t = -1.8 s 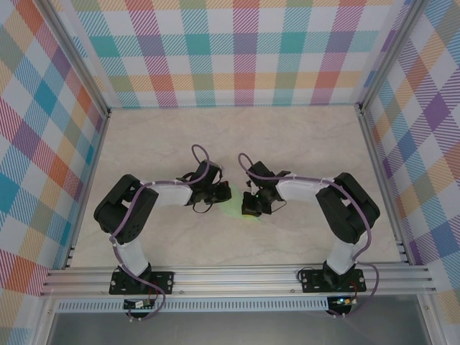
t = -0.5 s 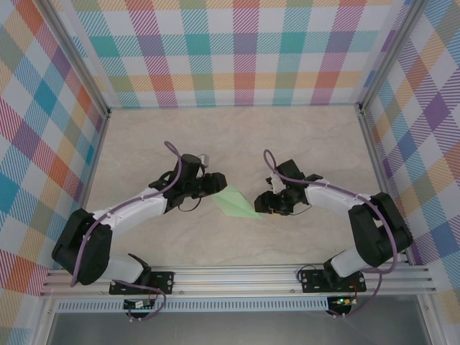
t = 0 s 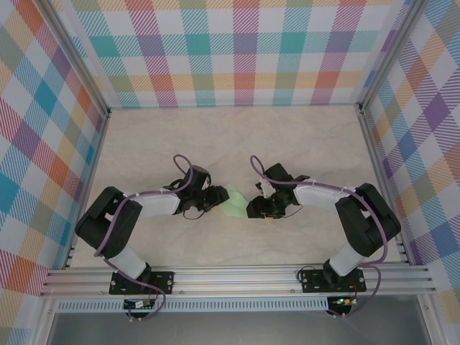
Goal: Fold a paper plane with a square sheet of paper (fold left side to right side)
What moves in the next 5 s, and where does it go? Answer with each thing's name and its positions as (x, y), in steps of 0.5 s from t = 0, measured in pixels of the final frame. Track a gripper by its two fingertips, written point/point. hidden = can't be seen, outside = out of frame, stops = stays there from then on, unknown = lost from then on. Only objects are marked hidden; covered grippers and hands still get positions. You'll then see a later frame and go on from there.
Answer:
green folded paper: (235, 203) (235, 203) (236, 203) (236, 203) (236, 203) (236, 202) (238, 190) (241, 176) (243, 162) stops
robot's left gripper: (218, 202)/(227, 197) (224, 199)/(230, 195) (221, 199)/(229, 193) (219, 199)/(225, 192) (223, 198)/(227, 193) (228, 187)/(228, 187) (228, 150)/(228, 150) (234, 146)/(234, 146) (234, 146)/(234, 146) (228, 151)/(234, 150) (170, 166)/(189, 160)
robot's right gripper: (249, 217)/(261, 217) (248, 217)/(260, 218) (256, 208)/(272, 208) (257, 206)/(274, 206) (257, 207)/(275, 207) (266, 197)/(283, 204) (266, 182)/(273, 187) (254, 180)/(256, 179) (249, 177)/(250, 176) (251, 178)/(251, 178) (258, 184)/(259, 183)

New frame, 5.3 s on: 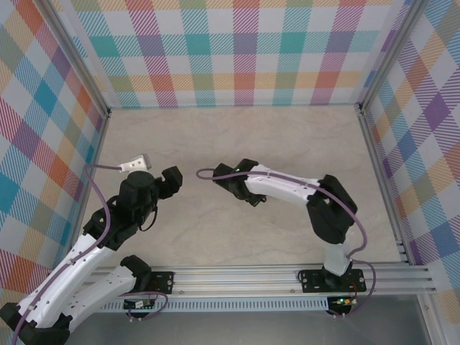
green folded paper: hidden (254, 190) (255, 190) (256, 190) (253, 191) (246, 193) (245, 197) (246, 199) (248, 202) stops
robot's left gripper: (153, 177)/(174, 169) (143, 184)/(165, 174) (179, 187)/(199, 177) (228, 190)/(242, 182) (247, 184)/(253, 179) (242, 184)/(242, 183) (240, 187)/(240, 187) (241, 189)/(241, 189) (234, 190)/(243, 190) (227, 195)/(245, 201) (247, 212)/(264, 223)
robot's right gripper: (266, 188)/(266, 188) (257, 201)/(260, 194) (252, 211)/(273, 195) (270, 197)/(293, 198) (275, 193)/(293, 198) (273, 187)/(284, 193) (258, 185)/(263, 186) (255, 188)/(255, 188) (254, 191)/(254, 191) (256, 190)/(257, 191) (258, 193)/(259, 193)

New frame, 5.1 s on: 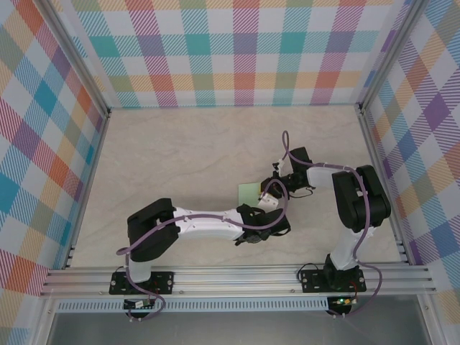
robot's left gripper: (247, 212)/(264, 222) (242, 216)/(255, 224) (245, 218)/(252, 222) (247, 219)/(247, 219) (250, 217)/(250, 217) (250, 214)/(250, 214) (253, 211)/(253, 211) (250, 208)/(250, 208) (250, 209)/(250, 209) (249, 210)/(249, 210) (245, 206)/(247, 205)
robot's right gripper: (258, 193)/(259, 194) (258, 193)/(259, 194) (258, 194)/(259, 195) (260, 188)/(263, 191) (283, 170)/(298, 178) (277, 190)/(291, 198) (260, 194)/(270, 199) (252, 196)/(261, 201) (250, 194)/(258, 198) stops

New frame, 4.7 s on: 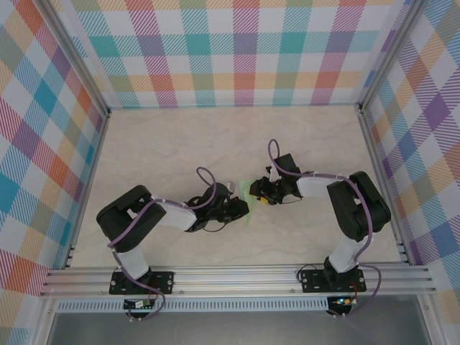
robot's left gripper: (247, 209)/(249, 209) (238, 201)/(242, 198) (241, 192)/(246, 190) (246, 191)/(246, 191) (243, 191)/(243, 191) stops
robot's right gripper: (249, 194)/(257, 199) (250, 194)/(257, 199) (250, 194)/(257, 199) (249, 194)/(257, 199) (249, 177)/(262, 185) (241, 172)/(257, 183) (237, 173)/(254, 184) (236, 173)/(254, 183) (236, 173)/(254, 183) (243, 169)/(258, 176) (248, 186)/(248, 186)

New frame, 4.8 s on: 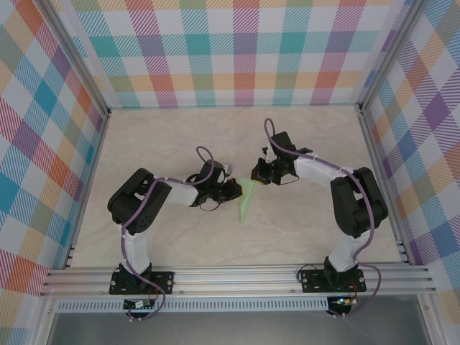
robot's left gripper: (241, 192)/(241, 192) (241, 192)/(241, 192) (241, 192)/(241, 192) (236, 194)/(238, 193) (238, 195)/(241, 194) (247, 206)/(249, 206) (246, 210)/(248, 209) (244, 211)/(244, 211) stops
robot's right gripper: (251, 179)/(251, 179) (247, 189)/(247, 189) (248, 190)/(248, 190) (247, 191)/(247, 191) (247, 191)/(247, 191) (247, 191)/(247, 191) (247, 191)/(247, 191) (252, 195)/(252, 195) (242, 200)/(242, 200) (243, 199)/(243, 199) (249, 186)/(249, 186)

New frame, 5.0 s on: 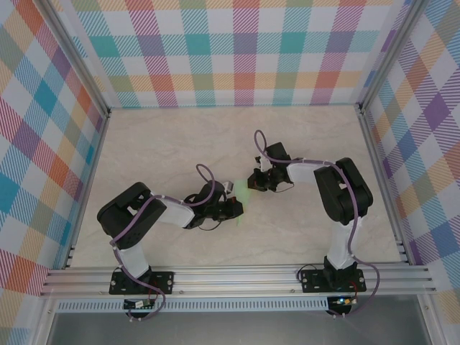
robot's left gripper: (243, 211)/(243, 211) (242, 210)/(242, 210) (242, 211)/(242, 211) (239, 212)/(239, 212) (250, 212)/(251, 212) (245, 215)/(245, 215) (242, 217)/(242, 217) (240, 218)/(240, 218) (237, 219)/(237, 219) (229, 223)/(229, 223) (232, 212)/(232, 212)
robot's right gripper: (249, 186)/(249, 186) (256, 172)/(256, 172) (249, 175)/(249, 175) (244, 190)/(244, 190) stops

